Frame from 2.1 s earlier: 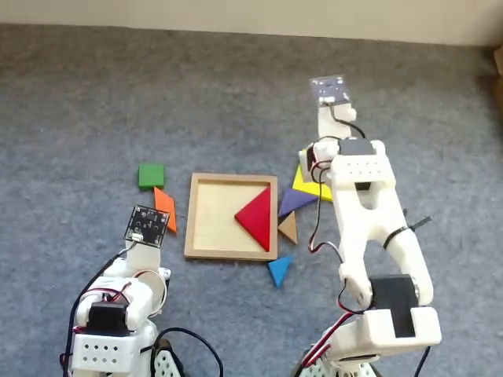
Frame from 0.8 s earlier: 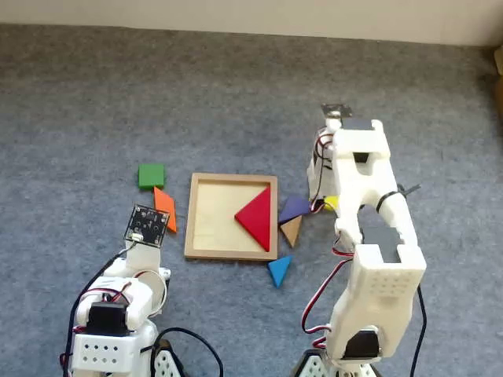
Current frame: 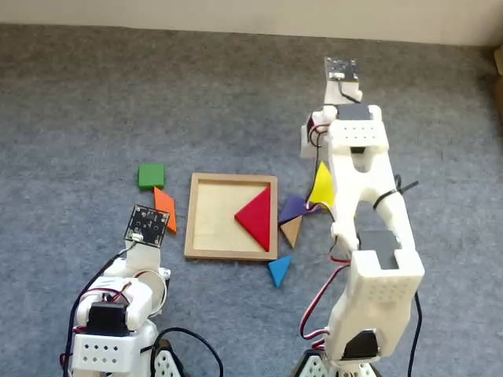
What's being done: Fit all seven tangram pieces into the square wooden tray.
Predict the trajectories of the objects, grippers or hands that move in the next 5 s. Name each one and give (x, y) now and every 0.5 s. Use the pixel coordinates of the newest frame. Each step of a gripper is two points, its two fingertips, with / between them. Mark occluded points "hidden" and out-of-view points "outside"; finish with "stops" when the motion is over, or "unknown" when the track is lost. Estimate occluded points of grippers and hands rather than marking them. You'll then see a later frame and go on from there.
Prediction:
large yellow triangle: (329, 192) (333, 199) (339, 215) (345, 225) (344, 227) (343, 228) (356, 230) (358, 231) stops
purple triangle: (296, 208) (299, 213) (302, 223) stops
small tan triangle: (292, 230) (295, 232) (298, 240) stops
right gripper: (310, 161)/(347, 163) (309, 187)/(351, 186) (314, 218)/(359, 212) (324, 234)/(365, 226) (321, 229)/(361, 220) (319, 224)/(358, 214) (336, 219)/(373, 210) (329, 234)/(367, 216) (326, 247)/(363, 224) (331, 247)/(364, 227) (332, 244)/(362, 226)

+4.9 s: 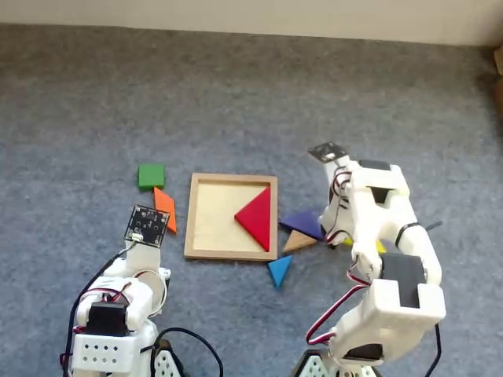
large yellow triangle: (359, 233) hidden hidden hidden hidden (238, 193) (237, 195) hidden hidden hidden (233, 195)
right gripper: (332, 245)/(362, 227) (330, 240)/(359, 222) (328, 234)/(356, 217) (305, 233)/(330, 215) (265, 231)/(278, 206) (245, 222)/(247, 194) (238, 219)/(238, 190) (234, 220)/(237, 190) (231, 220)/(237, 188) (246, 226)/(260, 199) (267, 233)/(294, 216)

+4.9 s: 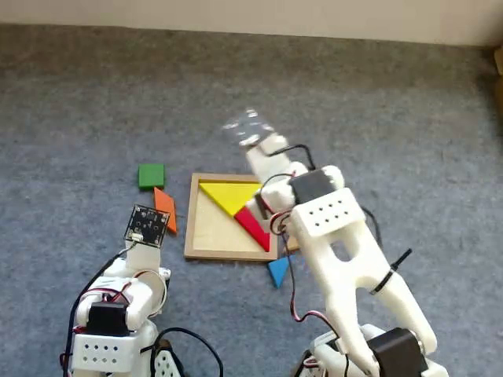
small tan triangle: (298, 241) (298, 241) (298, 241) (298, 241) (302, 243) (308, 245) (310, 247) (314, 251) (320, 252) hidden hidden
right gripper: (265, 231)/(291, 214) (278, 239)/(305, 222) (283, 245)/(312, 230) (282, 249)/(313, 238) (286, 248)/(316, 242) (293, 244)/(321, 243) (296, 246)/(323, 243) (302, 253)/(324, 246) (309, 255)/(328, 247) (293, 250)/(311, 243) (262, 246)/(279, 241)

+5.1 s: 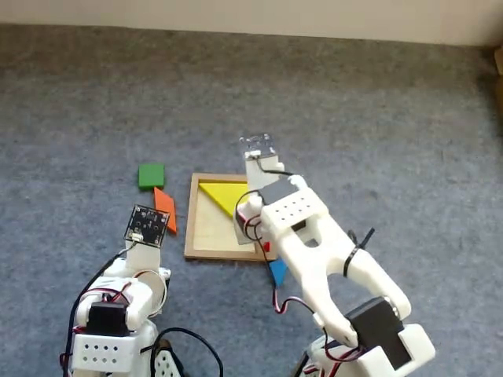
right gripper: (255, 246)/(273, 241) (244, 251)/(262, 247) (235, 244)/(253, 247) (231, 245)/(249, 248) (226, 244)/(246, 246) (232, 242)/(253, 244) (250, 242)/(271, 244) (289, 228)/(311, 231) (287, 245)/(309, 245) (278, 258)/(300, 254) (286, 259)/(308, 257)

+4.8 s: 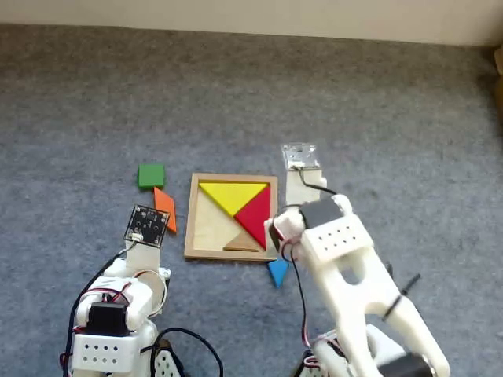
left gripper: (146, 265)/(152, 267) (146, 265)/(152, 267) (146, 265)/(152, 267) (116, 251)/(123, 253) (115, 243)/(121, 245) (113, 236)/(120, 238) (111, 226)/(122, 229) (109, 207)/(136, 213) (106, 188)/(150, 198) (115, 175)/(156, 183) (133, 177)/(172, 186)
right gripper: (279, 257)/(301, 254) (297, 262)/(318, 262) (302, 246)/(326, 250) (310, 229)/(332, 247) (310, 229)/(332, 247) (310, 229)/(332, 247) (309, 228)/(332, 246) (308, 223)/(331, 245) (307, 219)/(330, 243) stops

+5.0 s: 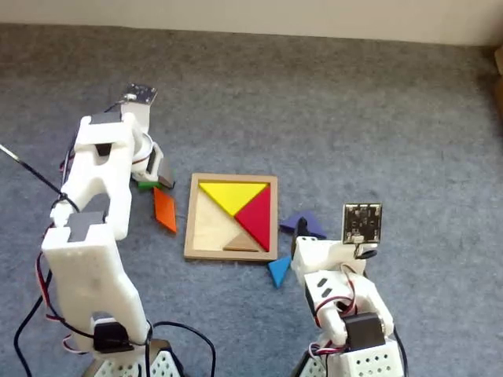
green square: (152, 176) (156, 176) (147, 172) (167, 180) hidden hidden hidden (221, 225) (222, 222) (227, 226) (231, 229)
left gripper: (133, 177)/(172, 186) (142, 176)/(171, 183) (134, 171)/(163, 180) (155, 178)/(183, 189) (183, 203)/(208, 216) (205, 222)/(228, 238) (202, 221)/(233, 241) (194, 215)/(229, 232) (191, 213)/(221, 225) (197, 217)/(223, 227) (203, 221)/(228, 232)
right gripper: (303, 220)/(326, 244) (303, 220)/(326, 244) (303, 220)/(326, 244) (303, 220)/(326, 244) (311, 218)/(333, 243) (318, 217)/(339, 243) stops

